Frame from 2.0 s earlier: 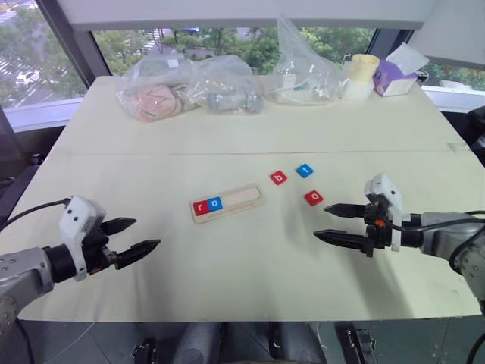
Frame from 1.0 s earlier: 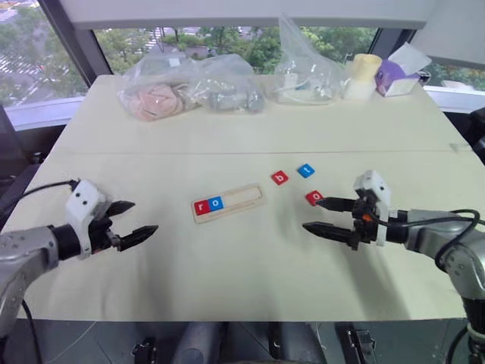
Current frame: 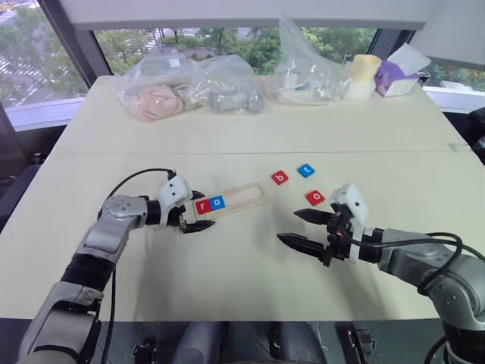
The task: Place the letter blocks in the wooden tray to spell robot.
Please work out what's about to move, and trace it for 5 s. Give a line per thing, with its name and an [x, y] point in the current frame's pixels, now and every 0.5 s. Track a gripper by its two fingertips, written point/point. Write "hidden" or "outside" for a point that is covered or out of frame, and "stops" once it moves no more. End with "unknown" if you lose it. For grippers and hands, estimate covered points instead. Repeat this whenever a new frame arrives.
wooden tray: [230, 202] [235, 206] [246, 219] [245, 220] [242, 221] stops
red letter r block: [203, 206] [209, 208] [220, 214] [219, 216] [214, 219] stops
blue letter o block: [217, 202] [223, 205] [235, 215] [233, 217] [230, 219] stops
red letter b block: [280, 177] [280, 178] [279, 178] [278, 178] [273, 178] [274, 174] [285, 171] [314, 213] [307, 225] [306, 225] [288, 216]
red letter o block: [315, 198] [315, 198] [314, 198] [314, 198] hidden hidden [307, 196] [303, 194] [303, 194] [303, 194] hidden
blue letter t block: [306, 171] [306, 171] [305, 171] [305, 171] hidden hidden hidden [294, 168] stops
left gripper: [205, 195]/[215, 222] [212, 198]/[219, 222] [226, 203]/[223, 232] [221, 201]/[219, 232] [189, 184]/[193, 214] [173, 181]/[187, 210] [183, 176]/[197, 206] [192, 181]/[202, 214] [188, 178]/[199, 210] [196, 192]/[202, 227] [189, 210]/[195, 245]
right gripper: [293, 212]/[277, 235] [303, 210]/[285, 233] [314, 210]/[294, 231] [310, 199]/[288, 218] [279, 168]/[255, 180] [277, 168]/[260, 176] [288, 166]/[277, 170] [320, 210]/[306, 212] [322, 215]/[296, 215] [329, 212]/[320, 242] [300, 204]/[294, 229]

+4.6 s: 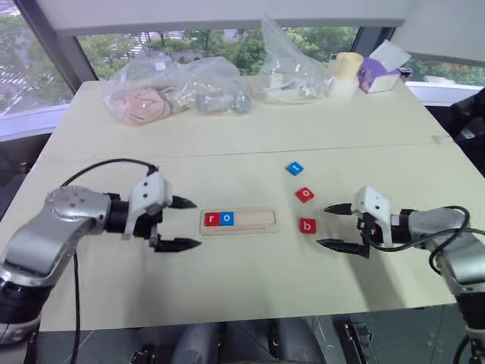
red letter b block: [307, 225] [283, 213] [258, 201] [240, 211] [240, 215] stops
red letter o block: [305, 195] hidden hidden hidden hidden hidden hidden [302, 193] [300, 193] [300, 195] [260, 218]
left gripper: [197, 206]/[202, 243] [186, 210]/[194, 246] [176, 215]/[185, 249] [174, 211]/[184, 244] [174, 212]/[186, 245] [175, 210]/[187, 243] [185, 200]/[197, 231] [196, 189]/[209, 218] [193, 190]/[207, 220] [192, 193]/[205, 224] [192, 206]/[202, 239]
right gripper: [324, 210]/[316, 241] [294, 202]/[289, 226] [264, 195]/[261, 210] [245, 200]/[242, 222] [244, 200]/[240, 228] [244, 189]/[241, 220] [280, 181]/[265, 204] [321, 180]/[293, 193] [308, 187]/[287, 197] [305, 190]/[295, 201] [261, 209]/[257, 226]

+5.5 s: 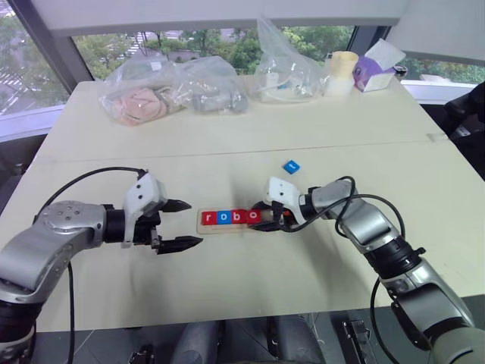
blue letter t block: [292, 167] [290, 167] [290, 167] [292, 167] [295, 175] [301, 185] [304, 199] [301, 214] [300, 216] [300, 209] [296, 214]
left gripper: [192, 206]/[204, 240] [192, 205]/[205, 237] [192, 202]/[205, 233] [191, 176]/[206, 206] [192, 170]/[208, 200] [196, 178]/[211, 208] [202, 182]/[217, 212] [204, 182]/[218, 212] [205, 195]/[214, 230] [206, 204]/[213, 241] [203, 206]/[212, 241]
right gripper: [252, 207]/[249, 226] [256, 187]/[253, 219] [255, 187]/[250, 218] [296, 138]/[273, 155] [307, 157]/[287, 167] [309, 174]/[293, 181] [309, 193]/[296, 196] [316, 187]/[295, 194] [310, 195]/[296, 218] [301, 204]/[295, 235] [294, 200]/[289, 234]

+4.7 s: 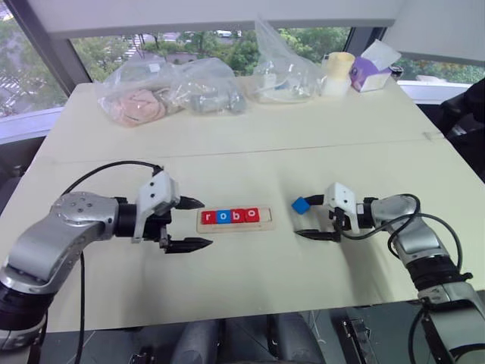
red letter r block: [208, 218] [208, 218] [208, 218] [208, 218] [208, 216] [204, 212] [203, 211] stops
blue letter o block: [224, 217] [224, 217] [224, 217] [224, 217] [223, 216] [218, 213] [218, 212] stops
red letter b block: [238, 216] [238, 216] [238, 216] [238, 216] [237, 216] [233, 215] [232, 214] stops
red letter o block: [252, 215] [252, 215] [252, 215] [252, 215] [251, 215] [246, 215] [245, 215] stops
blue letter t block: [301, 206] [293, 219] [285, 214] [276, 208] [268, 209] [261, 216] [260, 215] [259, 213] [258, 213] [258, 213] [256, 219]
left gripper: [205, 206]/[213, 242] [202, 206]/[211, 240] [201, 206]/[209, 241] [199, 207]/[207, 242] [200, 208]/[208, 244] [202, 209]/[213, 244] [202, 207]/[212, 241] [201, 205]/[212, 239] [202, 206]/[214, 239] [209, 205]/[221, 237] [210, 215]/[223, 246]
right gripper: [302, 200]/[294, 232] [289, 199]/[286, 235] [282, 199]/[279, 227] [274, 199]/[272, 219] [267, 202]/[265, 217] [259, 208]/[257, 224] [263, 190]/[256, 211] [267, 171]/[256, 198] [267, 181]/[257, 210] [271, 168]/[258, 195] [268, 182]/[255, 209]

